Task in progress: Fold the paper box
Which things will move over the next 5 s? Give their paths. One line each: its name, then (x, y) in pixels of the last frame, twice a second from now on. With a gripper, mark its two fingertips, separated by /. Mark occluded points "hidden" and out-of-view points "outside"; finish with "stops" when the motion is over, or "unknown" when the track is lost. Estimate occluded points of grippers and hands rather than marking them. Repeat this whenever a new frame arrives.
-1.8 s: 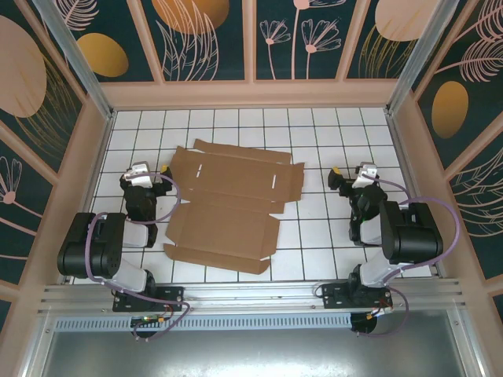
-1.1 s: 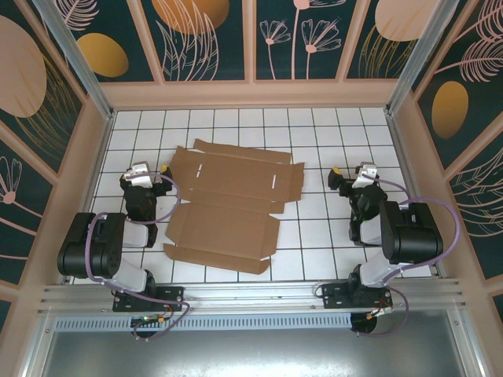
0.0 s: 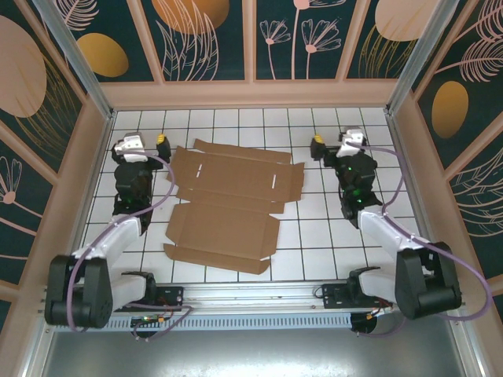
brown cardboard box blank: (229, 203) (229, 203) (229, 203) (229, 203) (236, 200) (252, 190) (253, 189) (250, 189) (249, 188) (252, 186) (254, 184)
robot's left gripper: (127, 139)/(158, 135) (169, 142)/(200, 137) (198, 203)/(203, 201) (212, 212)/(212, 212) (218, 207)/(218, 207) (230, 184)/(230, 184) (225, 190)/(227, 190) (214, 197)/(214, 197) stops
robot's right gripper: (319, 135)/(349, 133) (266, 146)/(296, 137) (271, 188)/(278, 188) (266, 199)/(266, 199) (270, 205)/(270, 205) (257, 232)/(262, 232) (283, 188)/(296, 192) (266, 220)/(279, 222) (299, 194)/(316, 202) (303, 199)/(316, 209) (296, 194)/(304, 203)

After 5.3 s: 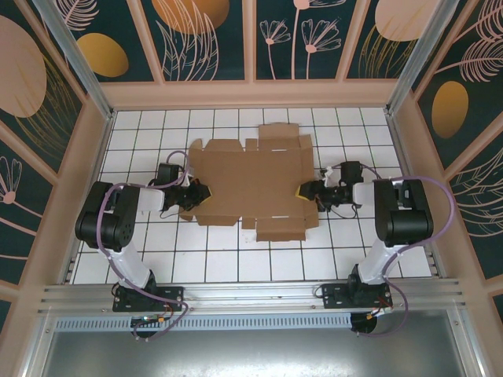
brown cardboard box blank: (255, 183) (255, 182) (259, 177) (264, 172) (266, 175) (265, 182) (261, 184) (258, 184) (256, 184) (251, 184) (242, 182)
robot's left gripper: (211, 196)/(211, 195) (211, 195)/(211, 195) (210, 194)/(211, 194) (202, 197)/(204, 196) (197, 190)/(202, 188) (218, 197)/(223, 195) (218, 198)/(223, 196) (213, 191)/(218, 188) (208, 192)/(214, 189) (205, 187)/(212, 185) (211, 190)/(218, 187)
robot's right gripper: (295, 194)/(301, 202) (294, 197)/(296, 201) (293, 185)/(294, 186) (299, 182)/(299, 182) (307, 174)/(307, 174) (302, 177)/(303, 177) (282, 181)/(282, 181) (265, 193)/(266, 192) (267, 191)/(269, 189) (260, 182)/(262, 181) (272, 179)/(277, 179)

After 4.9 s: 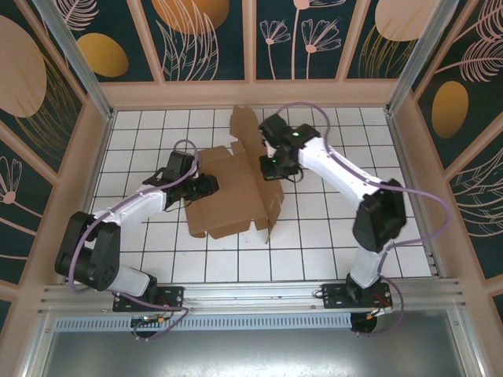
robot's left gripper: (210, 188)/(217, 185) (209, 192)/(216, 189) (210, 187)/(218, 185) (218, 196)/(221, 195) (218, 200)/(219, 200) (219, 200)/(219, 200) (220, 195)/(221, 195) (219, 191)/(221, 190) (223, 166)/(226, 165) (225, 176)/(225, 176) (219, 201)/(219, 201)
robot's right gripper: (268, 177)/(271, 177) (289, 184)/(302, 187) (297, 202)/(311, 207) (302, 189)/(318, 197) (299, 190)/(313, 200) (298, 195)/(300, 196) (297, 191)/(299, 190) (298, 190)/(301, 189) (301, 161)/(321, 162) (284, 194)/(284, 194) (281, 185)/(281, 185)

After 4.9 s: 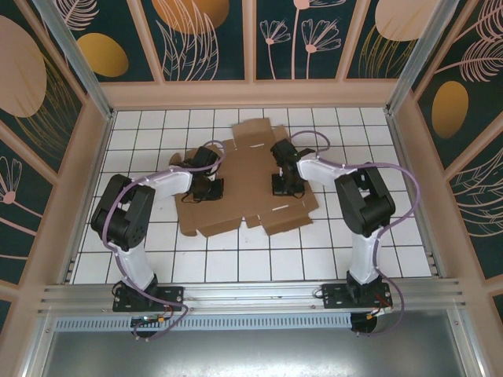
brown cardboard box blank: (244, 181) (230, 183) (227, 183) (227, 183) (237, 186) (246, 199) (251, 203) stops
robot's left gripper: (218, 196)/(218, 196) (244, 217)/(244, 217) (244, 189)/(245, 189) (210, 190)/(210, 190) (215, 205)/(216, 205) (245, 224)/(247, 224) (247, 230)/(248, 230) (254, 182)/(257, 182) (253, 159)/(256, 158) (250, 153)/(252, 152) (251, 154)/(252, 153)
robot's right gripper: (283, 194)/(283, 194) (269, 169)/(269, 169) (267, 170)/(270, 170) (260, 186)/(264, 185) (271, 191)/(271, 191) (283, 186)/(284, 186) (287, 193)/(289, 193) (291, 172)/(300, 173) (295, 145)/(306, 149) (291, 149)/(303, 153) (288, 147)/(301, 152)

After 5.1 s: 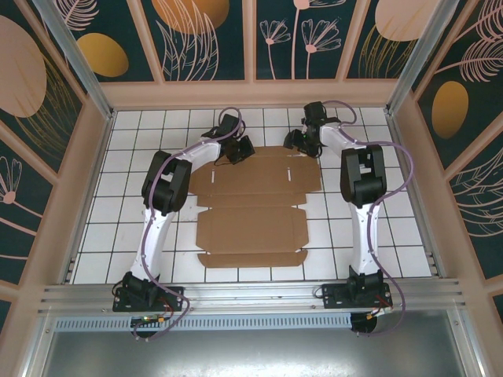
robot's left gripper: (251, 154)/(252, 153) (252, 154)/(252, 154) (252, 154)/(253, 154) (252, 154)/(254, 153) (252, 136)/(255, 134) (240, 184)/(241, 183) (241, 185)/(242, 185) stops
robot's right gripper: (287, 147)/(301, 152) (287, 147)/(299, 151) (274, 143)/(285, 147) (277, 143)/(289, 147) (312, 139)/(325, 145) (312, 163)/(323, 171) (303, 174)/(312, 180) (303, 179)/(305, 180) (299, 172)/(299, 172) (288, 175)/(291, 175) (285, 175)/(290, 174)

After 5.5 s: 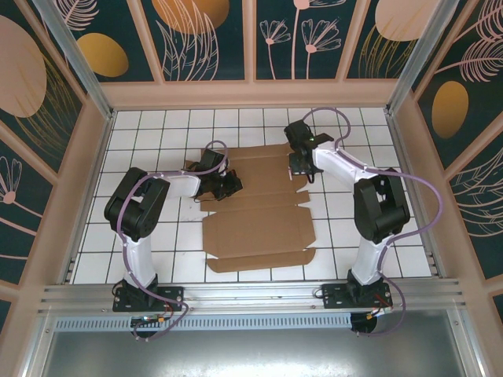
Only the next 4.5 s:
robot's left gripper: (241, 188)/(241, 188) (241, 189)/(241, 188) (239, 189)/(240, 188) (242, 178)/(246, 176) (234, 209)/(238, 207) (235, 207)/(238, 206) (235, 206)/(238, 205) (235, 192)/(240, 191) (210, 178)/(216, 175) (203, 171)/(211, 167)
robot's right gripper: (304, 168)/(307, 168) (305, 177)/(305, 177) (302, 175)/(311, 173) (299, 180)/(315, 183) (295, 192)/(309, 197) (292, 191)/(304, 196) (280, 197)/(291, 199) (282, 175)/(294, 175) (255, 185)/(273, 181) (256, 190)/(275, 185)

